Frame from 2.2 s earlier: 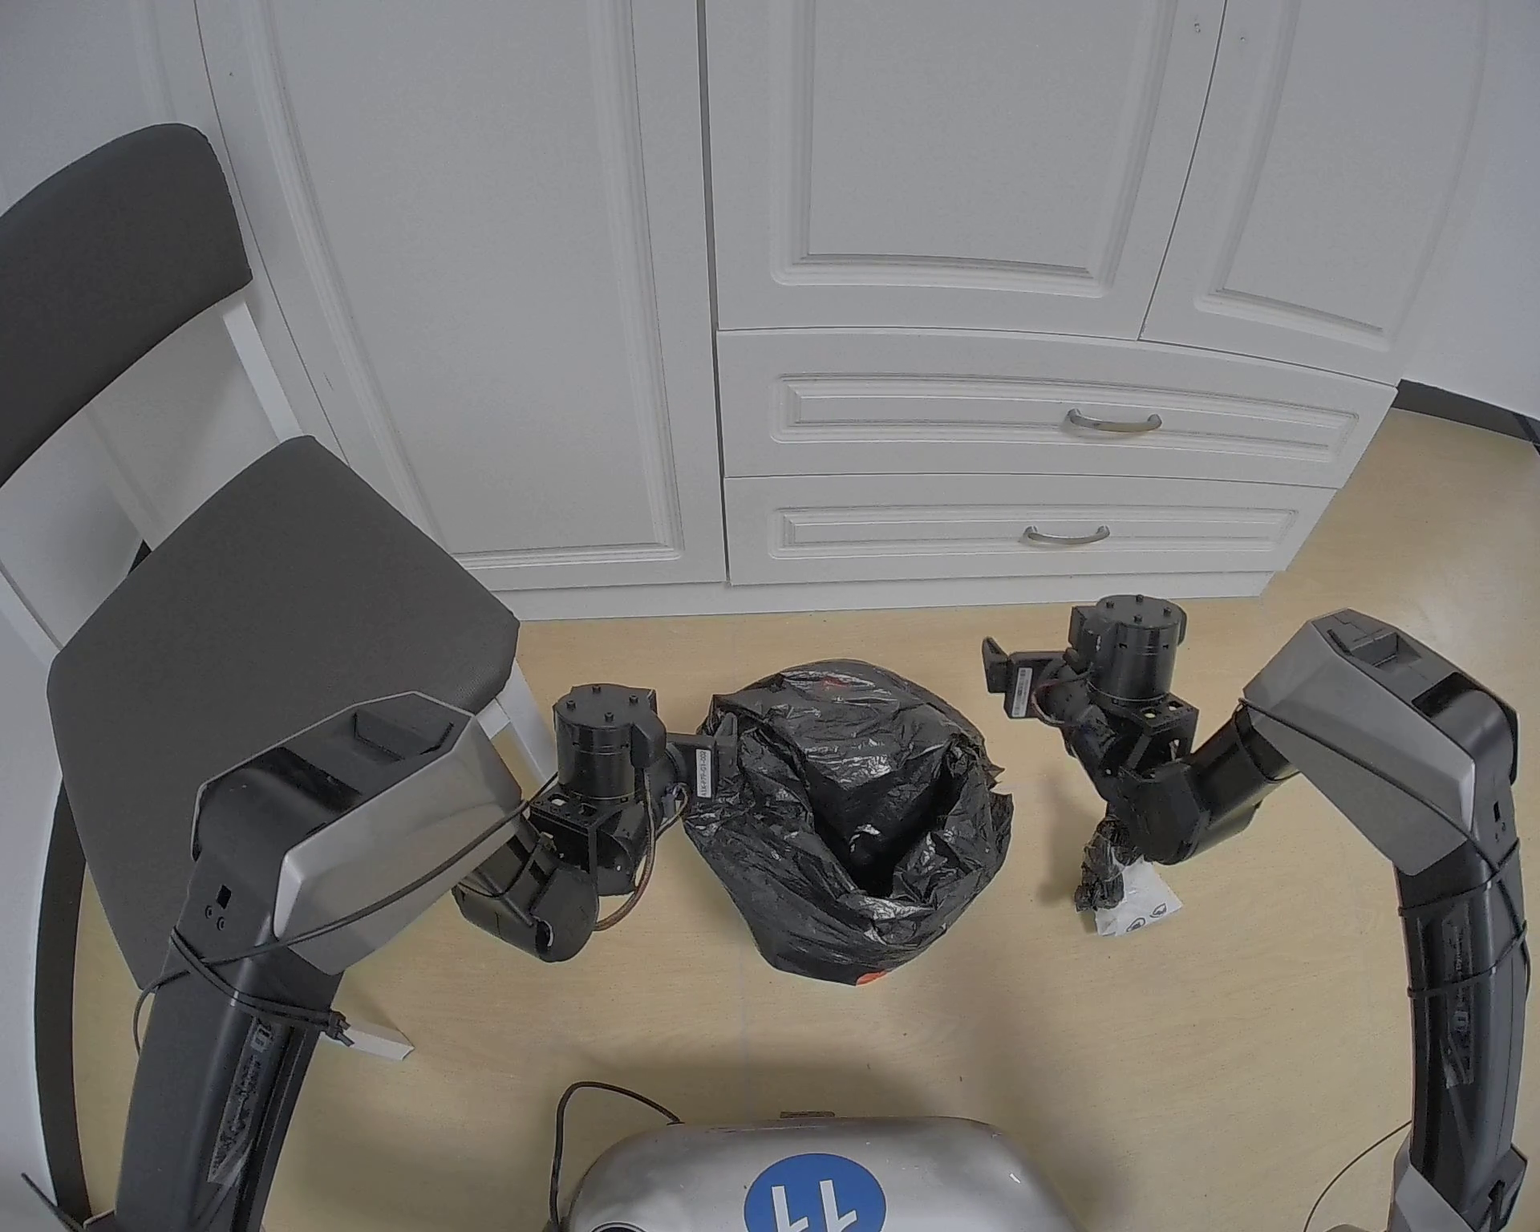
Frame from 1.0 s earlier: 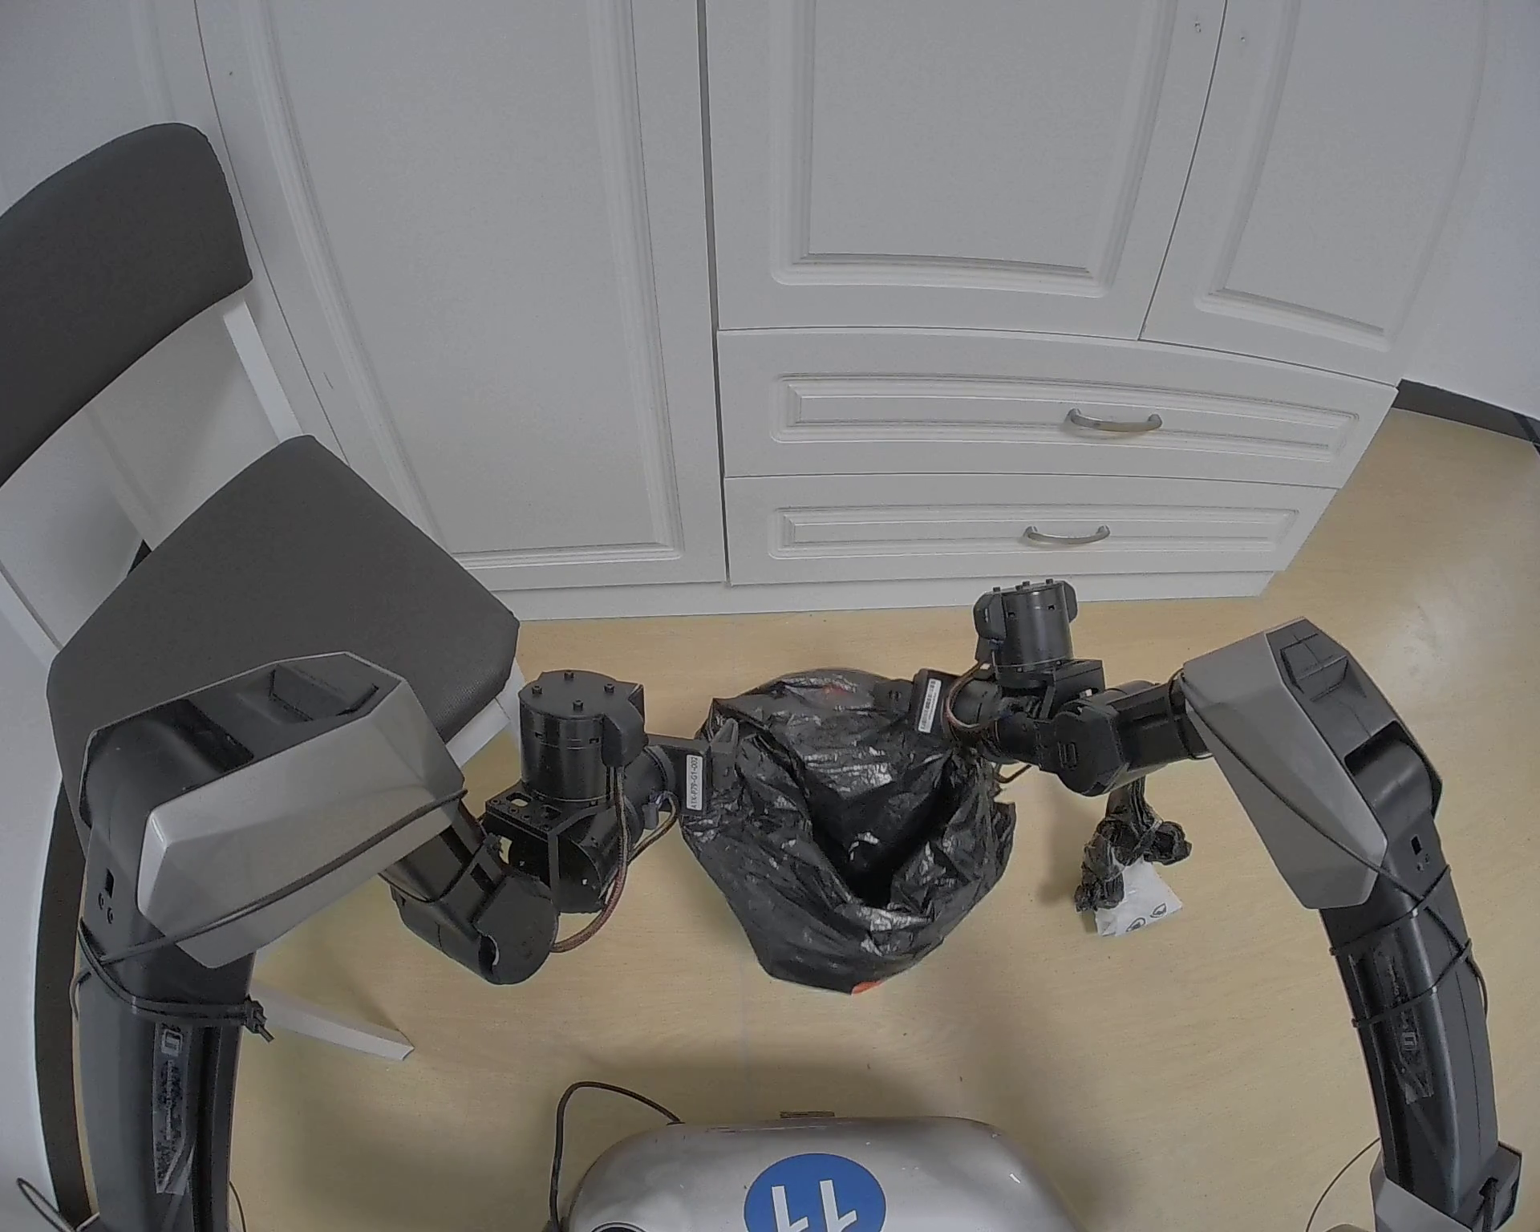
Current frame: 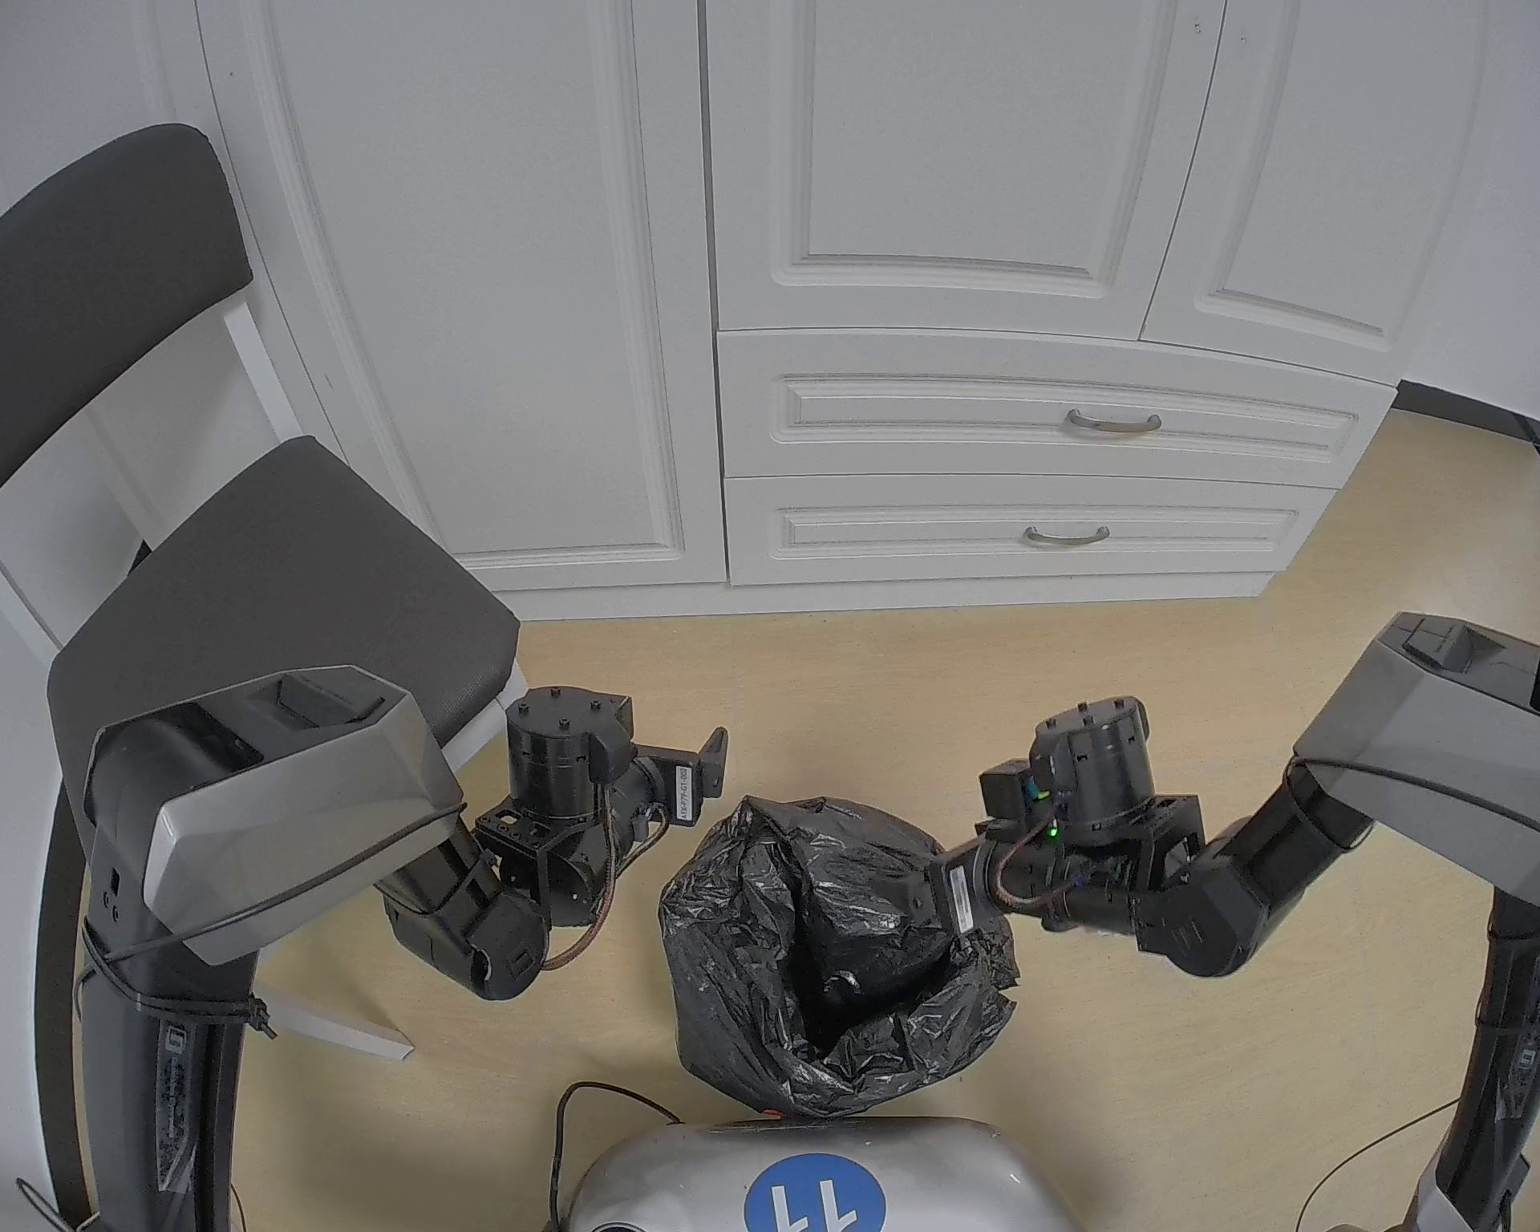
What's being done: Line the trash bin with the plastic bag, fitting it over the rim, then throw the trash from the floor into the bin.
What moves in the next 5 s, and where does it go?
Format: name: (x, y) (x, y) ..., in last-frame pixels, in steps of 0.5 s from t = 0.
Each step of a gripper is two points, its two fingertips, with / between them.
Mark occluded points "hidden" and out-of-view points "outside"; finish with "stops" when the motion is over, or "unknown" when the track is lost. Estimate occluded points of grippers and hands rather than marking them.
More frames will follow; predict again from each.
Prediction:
robot's left gripper: (602, 725)/(717, 740) (579, 754)/(699, 776) (571, 746)/(702, 771) (565, 733)/(699, 757) (567, 741)/(701, 767) (583, 808)/(714, 851) (603, 837)/(725, 882) (622, 837)/(741, 877) (649, 813)/(765, 848) (642, 772)/(754, 795) (639, 767)/(750, 786)
robot's right gripper: (881, 875)/(982, 829) (814, 976)/(898, 881) (838, 896)/(924, 813) (908, 783)/(1002, 712) (888, 760)/(988, 704) (929, 742)/(1042, 700) (895, 819)/(1002, 779) (897, 810)/(1002, 777) (947, 831)/(1044, 796) (961, 858)/(1055, 819) (922, 907)/(1019, 853)

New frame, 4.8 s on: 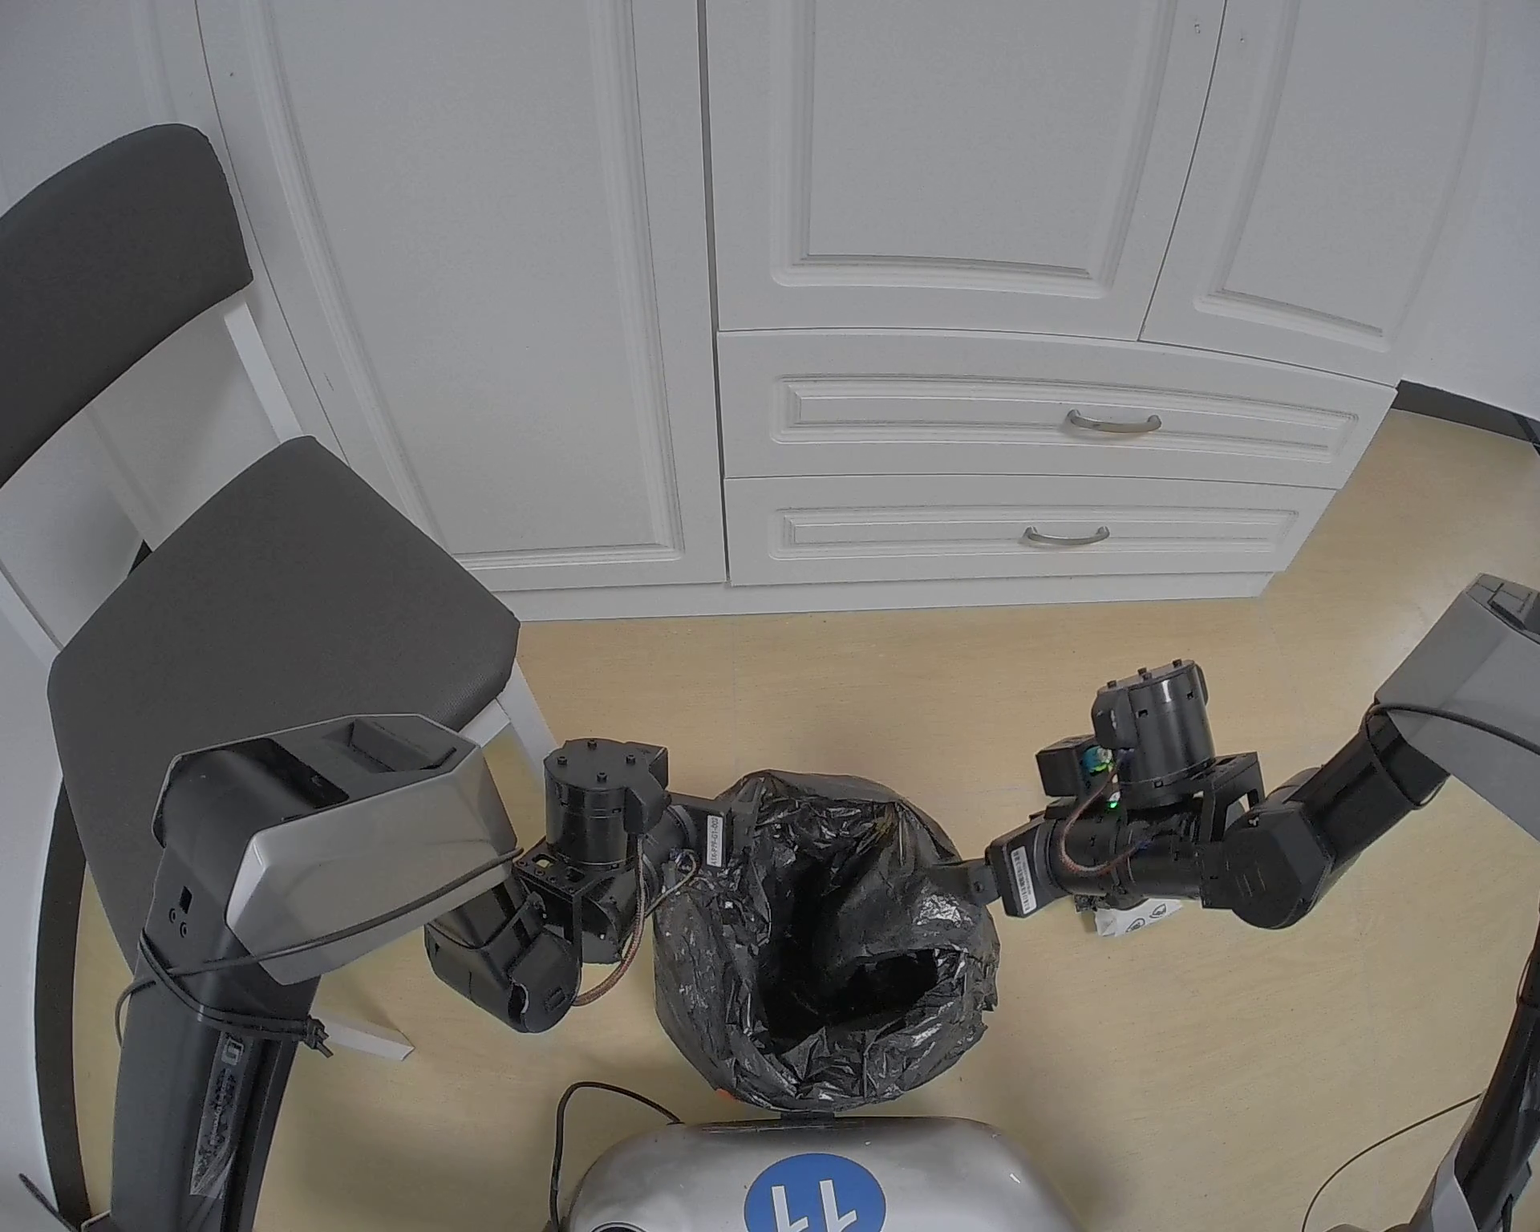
black plastic bin liner: (828, 943) (828, 941) (828, 938) (822, 940) (821, 946) (821, 946) (821, 946) (844, 941) (882, 932) (885, 925) (864, 918)
small round trash bin: (825, 950) (825, 949) (825, 948) (822, 949) (821, 953) (821, 953) (821, 953) (839, 949) (871, 943) (873, 936) (856, 928)
robot's left gripper: (640, 768)/(751, 789) (636, 764)/(747, 783) (636, 768)/(744, 784) (631, 779)/(738, 794) (627, 783)/(733, 798) (630, 808)/(743, 845) (558, 875)/(646, 940) (591, 928)/(673, 988) (652, 909)/(741, 959) (632, 880)/(722, 924) (606, 868)/(696, 910)
robot's right gripper: (936, 869)/(1034, 821) (944, 898)/(1038, 854) (973, 855)/(1065, 824) (968, 858)/(1058, 834) (966, 858)/(1057, 833) (959, 854)/(1054, 818) (959, 863)/(1054, 820) (986, 831)/(1080, 793) (997, 812)/(1092, 777) (978, 844)/(1072, 805) (976, 913)/(1062, 852)

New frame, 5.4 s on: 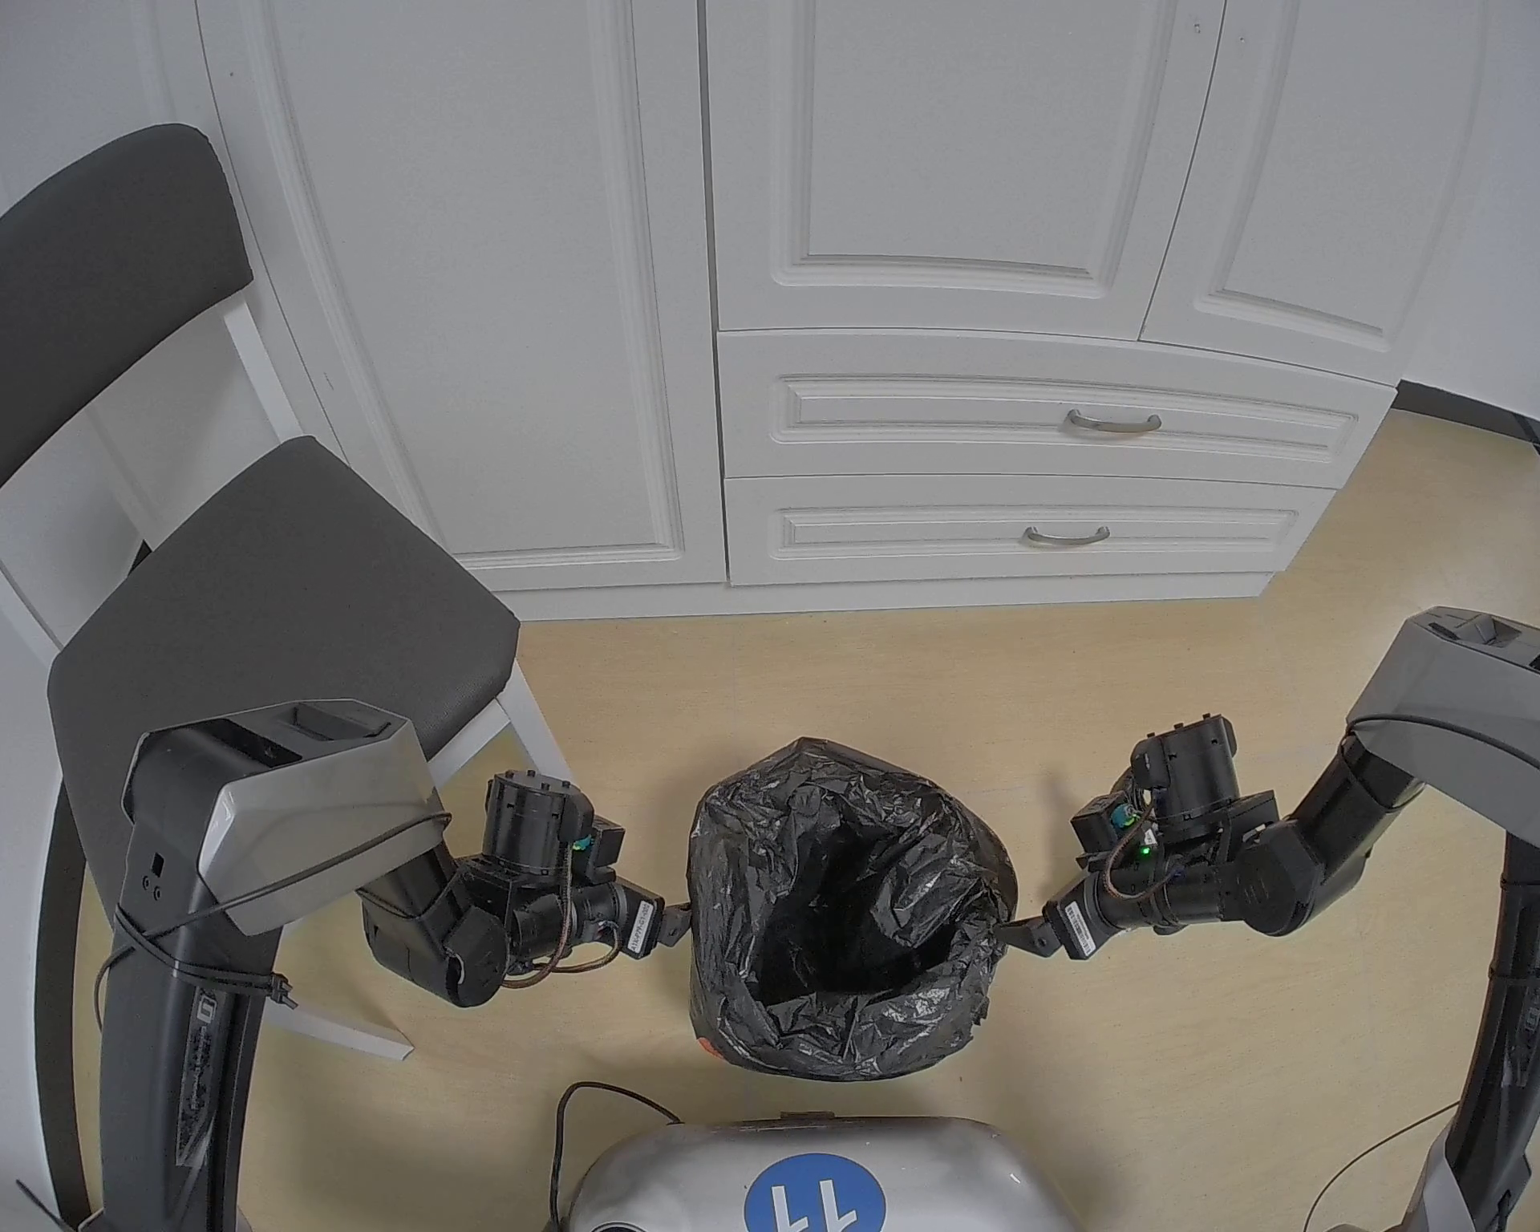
black plastic bin liner: (847, 912) (846, 918) (845, 925) (845, 930) (845, 931) (845, 931) (845, 931) (835, 895) (836, 940) stops
small round trash bin: (842, 922) (842, 928) (842, 935) (842, 939) (842, 941) (842, 941) (842, 941) (833, 907) (834, 950) stops
robot's left gripper: (604, 869)/(695, 913) (608, 871)/(700, 915) (606, 878)/(698, 923) (584, 897)/(680, 949) (562, 854)/(665, 910) (664, 840)/(763, 907) (724, 803)/(818, 868) (692, 741)/(791, 789) (737, 754)/(838, 802) (704, 786)/(810, 840) (629, 756)/(750, 813)
robot's right gripper: (1001, 930)/(1079, 863) (992, 894)/(1076, 857) (976, 886)/(1060, 863) (1032, 835)/(1117, 801) (1020, 793)/(1120, 745) (1060, 783)/(1159, 724) (1133, 754)/(1223, 699) (1144, 748)/(1232, 698) (1122, 764)/(1209, 712) (979, 846)/(1073, 775) (854, 933)/(911, 876)

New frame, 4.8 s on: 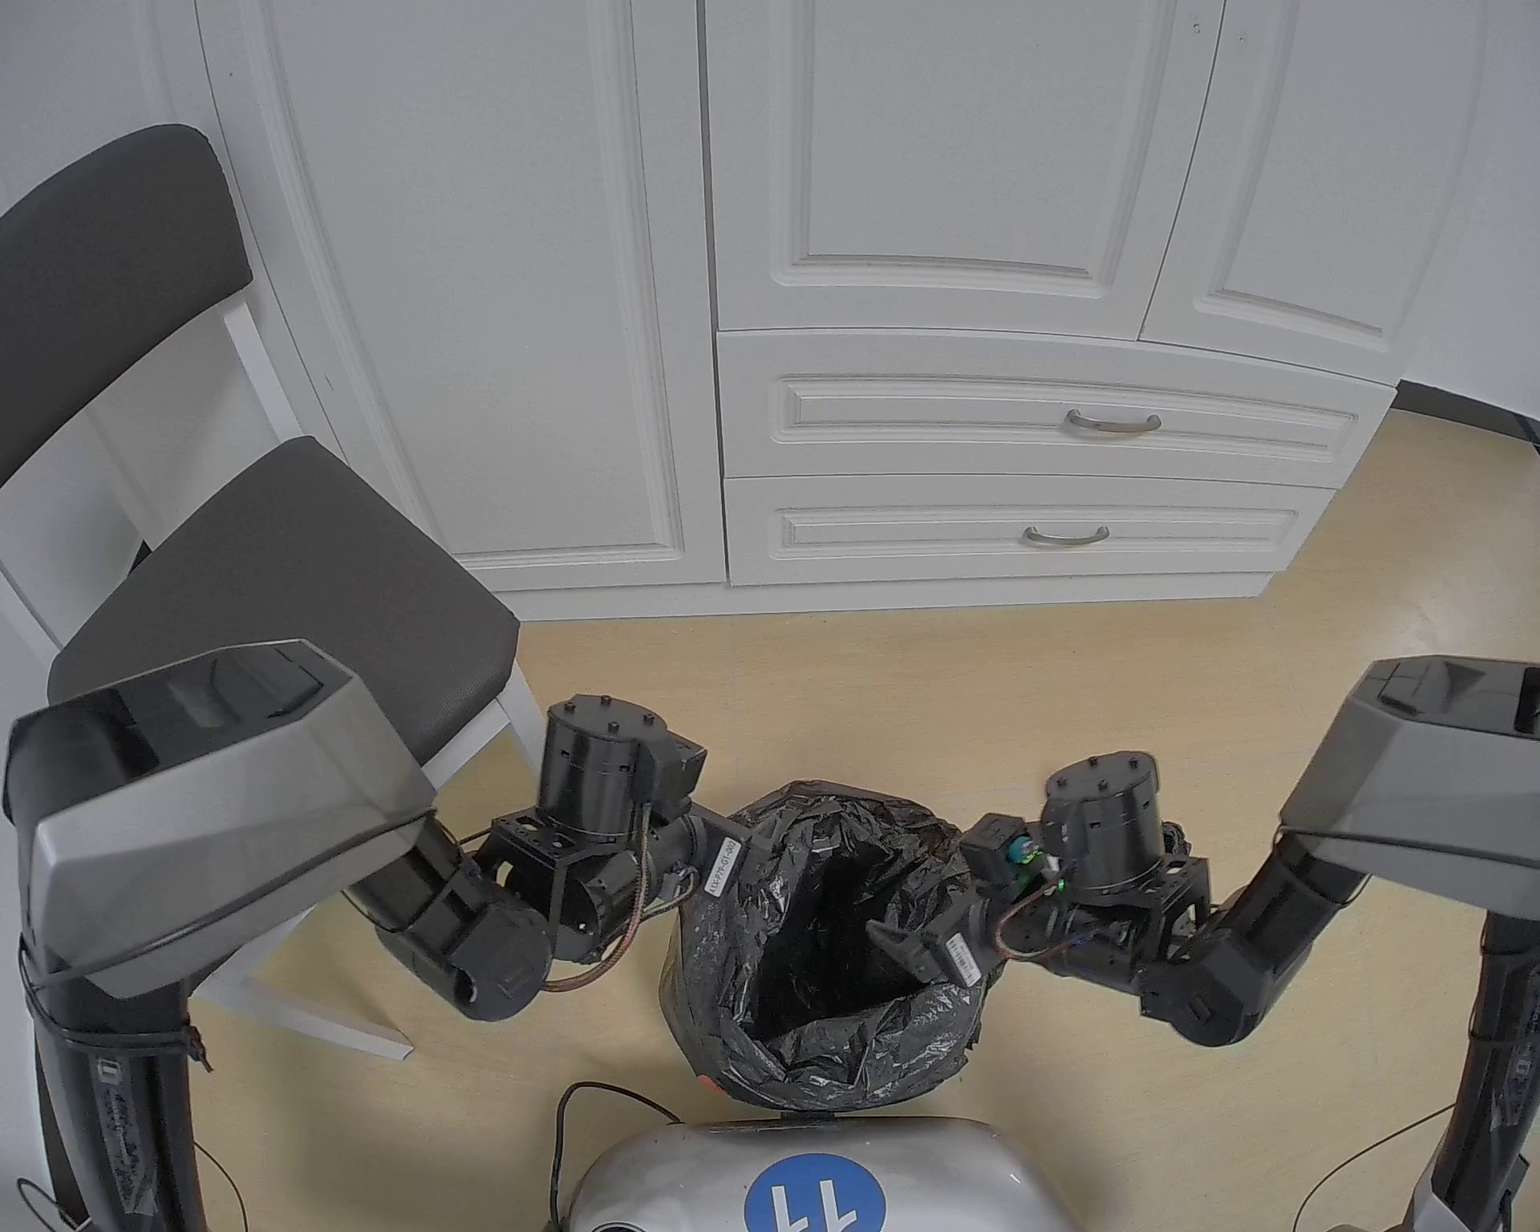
robot's left gripper: (654, 769)/(769, 826) (621, 762)/(742, 820) (614, 762)/(736, 820) (606, 768)/(728, 824) (598, 774)/(721, 823) (555, 809)/(681, 849) (549, 811)/(676, 850) (557, 829)/(683, 872) (576, 848)/(708, 899) (565, 786)/(723, 858) (468, 684)/(646, 768)
robot's right gripper: (878, 923)/(969, 837) (864, 941)/(868, 937) (866, 1025)/(870, 1020) (875, 1032)/(878, 1028) (849, 949)/(853, 946) (858, 862)/(863, 860) (860, 848)/(865, 846) (881, 896)/(886, 893) (912, 864)/(1017, 793) (1124, 798)/(1235, 734) (1208, 718)/(1324, 658)

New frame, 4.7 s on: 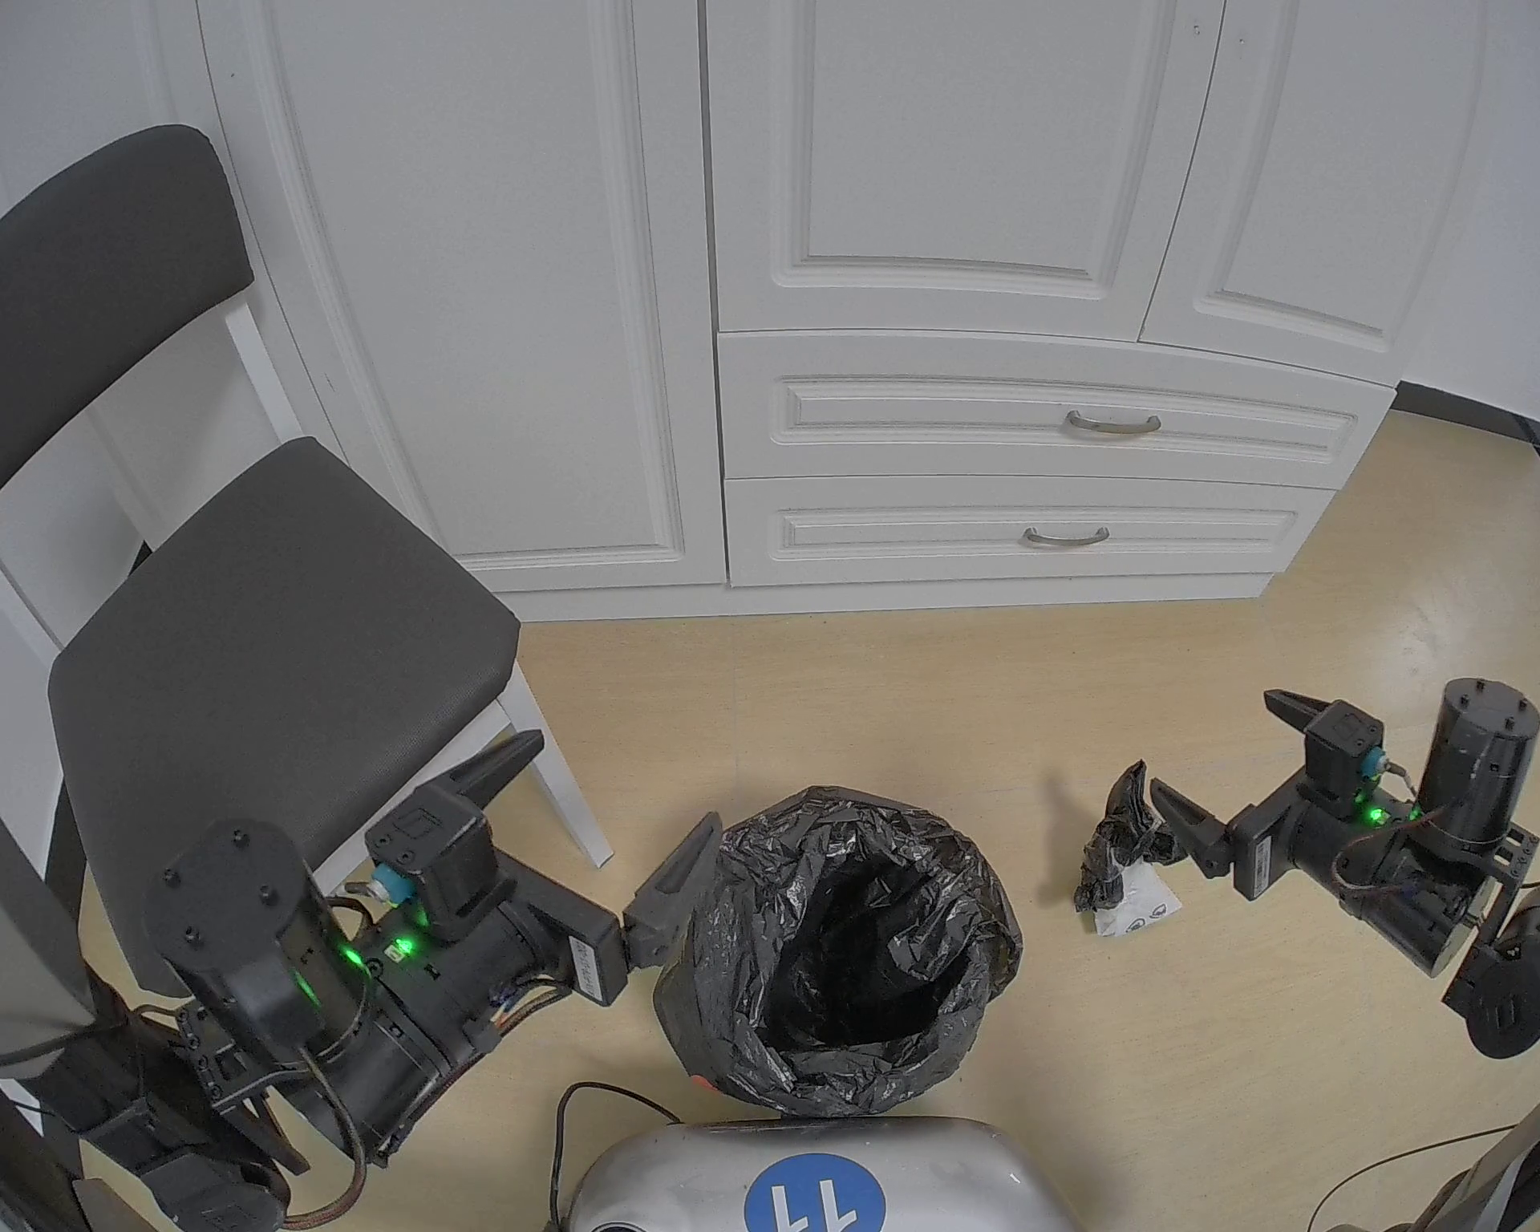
crumpled black and white trash bundle: (1129, 859) (1129, 859) (1129, 859) (1129, 859) (1129, 859) (1129, 856) (1129, 852) (1155, 715) (1092, 802) (989, 876) (910, 929)
robot's left gripper: (540, 749)/(709, 830) (419, 665)/(600, 743) (407, 748)/(576, 829) (349, 736)/(515, 804) (336, 722)/(501, 784) (342, 748)/(504, 805) (387, 754)/(546, 793) (391, 772)/(549, 817) (393, 778)/(550, 826) stops
robot's right gripper: (1158, 786)/(1267, 701) (1203, 690)/(1319, 644) (1184, 742)/(1294, 705) (1173, 713)/(1274, 701) (1126, 760)/(1207, 763) (1101, 821)/(1175, 829) (1126, 846)/(1131, 847) (1160, 716)/(1164, 718) (1127, 800)/(1130, 799) (989, 880)/(993, 877) (915, 942)/(920, 939)

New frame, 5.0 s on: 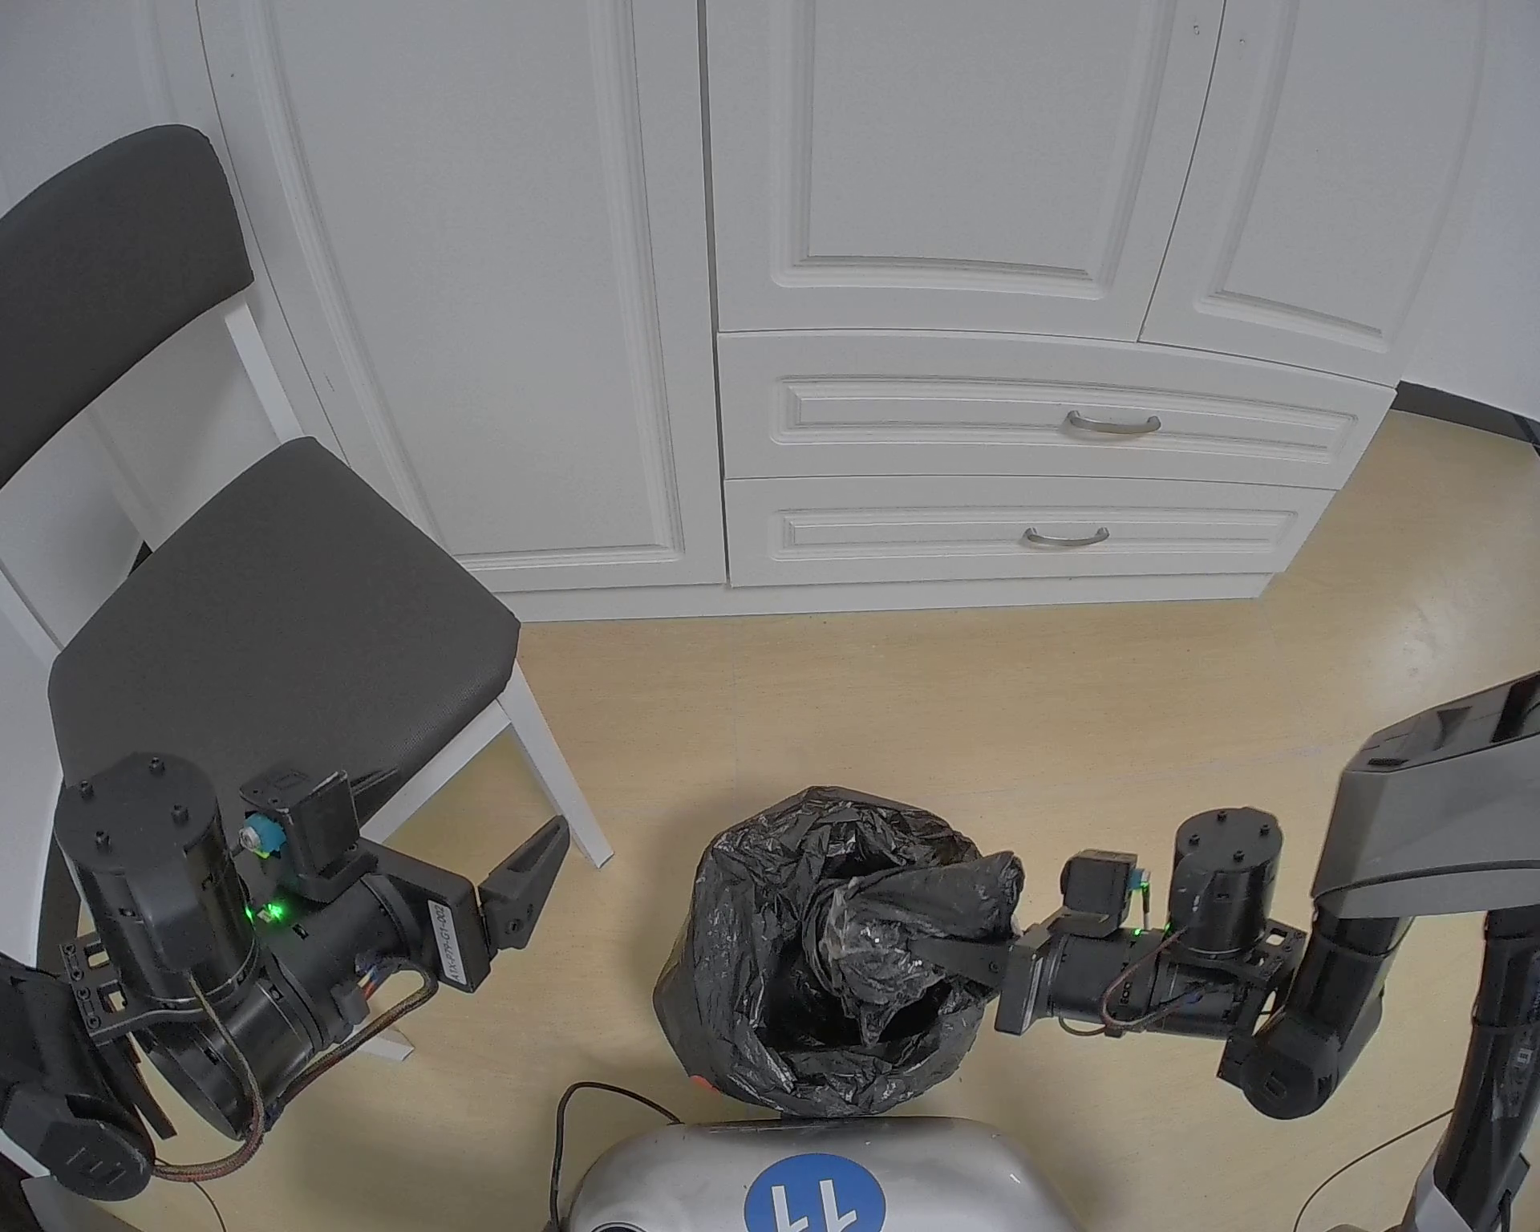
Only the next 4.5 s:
crumpled black and white trash bundle: (910, 929) (890, 975) (869, 967) (849, 979) (837, 987) stops
robot's left gripper: (400, 785)/(558, 835) (402, 788)/(560, 838) (406, 792)/(563, 843) (406, 787)/(564, 837) (380, 751)/(541, 815) (181, 551)/(334, 570) outside/(45, 538) outside outside/(77, 1005) (23, 1015)/(131, 1055)
robot's right gripper: (915, 942)/(920, 939) (898, 984)/(903, 982) (862, 970)/(895, 962) (856, 957)/(933, 942) (1006, 895)/(1101, 852) (1231, 698)/(1339, 662) (1521, 579)/outside outside outside (1473, 1007)/outside

